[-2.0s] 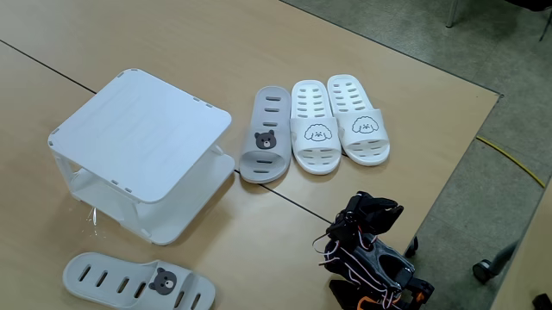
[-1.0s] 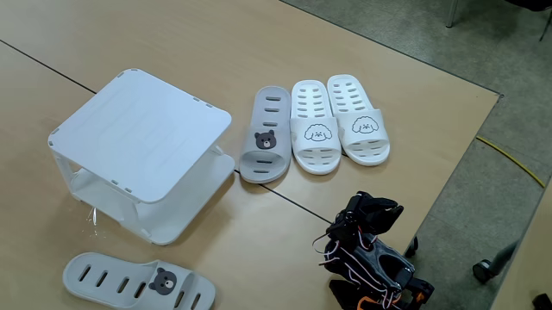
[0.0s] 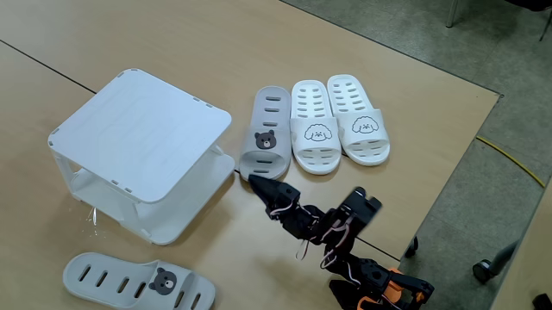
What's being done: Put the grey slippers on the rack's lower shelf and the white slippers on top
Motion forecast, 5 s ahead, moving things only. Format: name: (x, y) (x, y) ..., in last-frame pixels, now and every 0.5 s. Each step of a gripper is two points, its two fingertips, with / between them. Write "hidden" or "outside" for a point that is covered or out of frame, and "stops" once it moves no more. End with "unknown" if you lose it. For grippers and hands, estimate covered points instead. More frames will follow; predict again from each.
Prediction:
grey bear slipper: (139, 283) (139, 283) (139, 283) (139, 283) (137, 284) (143, 284) (184, 271) (207, 240) (208, 227) (189, 213) (161, 199)
gripper: (249, 175)/(249, 175) (226, 259)/(226, 259) (205, 280)/(206, 286) (183, 272)/(185, 283) (154, 277)/(156, 288) (149, 271)/(149, 271) (201, 251)/(201, 251) (224, 209)/(224, 210) (231, 208)/(231, 209) (201, 195)/(201, 196) (177, 184)/(177, 184)

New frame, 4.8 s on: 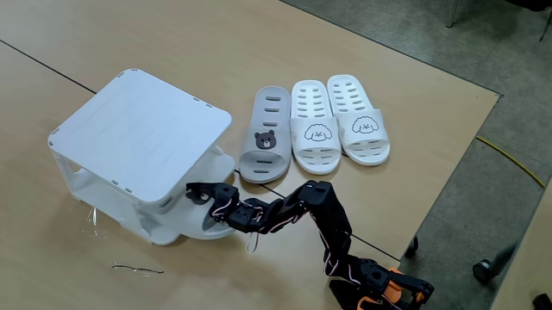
grey bear slipper: (171, 203) (147, 192) (135, 190) (133, 192) (136, 193) (141, 195) (147, 200) (151, 202) stops
gripper: (187, 184)/(187, 185) (159, 179)/(159, 179) (143, 175)/(143, 175) (143, 179)/(145, 191) (153, 182)/(156, 195) (152, 183)/(156, 199) (154, 191)/(158, 207) (158, 193)/(162, 207) (172, 194)/(175, 210) (224, 173)/(224, 173) (244, 197)/(244, 197)

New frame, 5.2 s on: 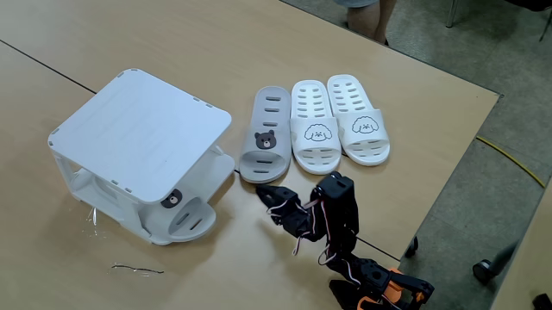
grey bear slipper: (267, 135) (267, 135) (267, 134) (267, 131) (273, 133) (289, 150) (264, 170) (228, 194) (201, 178) (183, 159) (182, 159)
gripper: (255, 187)/(255, 187) (269, 150)/(266, 160) (257, 135)/(253, 146) (264, 120)/(262, 127) (274, 108)/(274, 108) (293, 134)/(293, 135) (265, 158)/(264, 158) (238, 188)/(238, 189) (206, 164)/(206, 164) (191, 149)/(191, 149) (185, 155)/(185, 156)

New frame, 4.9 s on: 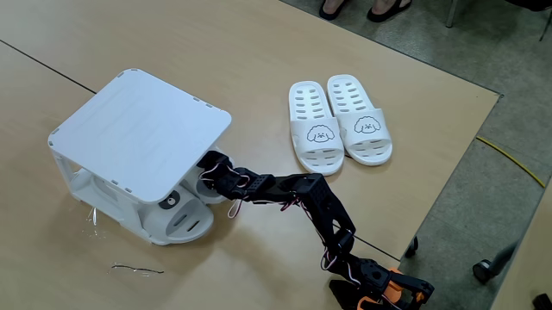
white puppy slipper: (316, 128) (316, 128) (316, 128) (316, 128) (316, 128) (316, 128) (317, 122) (321, 105) (325, 88) (311, 75) (231, 108)
gripper: (186, 154)/(186, 155) (189, 156)/(190, 169) (212, 163)/(213, 177) (266, 142)/(266, 142) (291, 167)/(291, 167) (323, 148)/(320, 155) (319, 132)/(315, 140) (314, 117)/(308, 129) (327, 93)/(326, 94) (328, 61)/(328, 61) (244, 77)/(244, 77)

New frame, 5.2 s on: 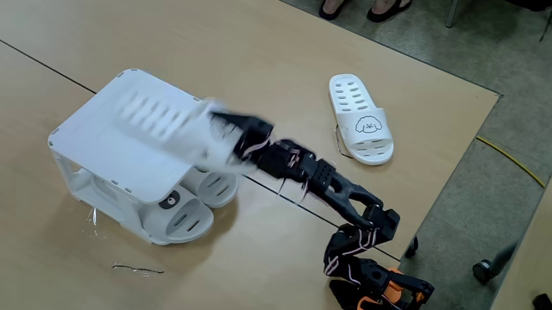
white puppy slipper: (185, 132) (134, 164) (118, 146) stops
gripper: (209, 114)/(208, 114) (140, 143)/(140, 143) (134, 123)/(134, 124) (133, 124)/(133, 140) (146, 128)/(147, 145) (173, 135)/(175, 152) (245, 102)/(245, 102) (270, 147)/(270, 147) (323, 150)/(323, 150) (380, 154)/(380, 154) (383, 138)/(378, 144)

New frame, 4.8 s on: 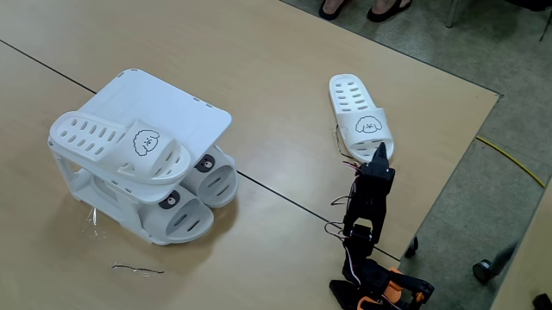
white puppy slipper: (361, 120) (361, 120) (361, 119) (360, 117) (363, 90) (368, 55) (358, 27) (229, 63) (186, 87) (162, 97) (151, 102)
gripper: (382, 143)/(379, 146) (377, 135)/(373, 142) (375, 123)/(370, 132) (369, 111)/(363, 120) (359, 102)/(359, 102) (372, 43)/(372, 44) (365, 21)/(365, 22) (245, 61)/(245, 62) (203, 72)/(203, 72) (177, 82)/(177, 82) (173, 85)/(173, 86)

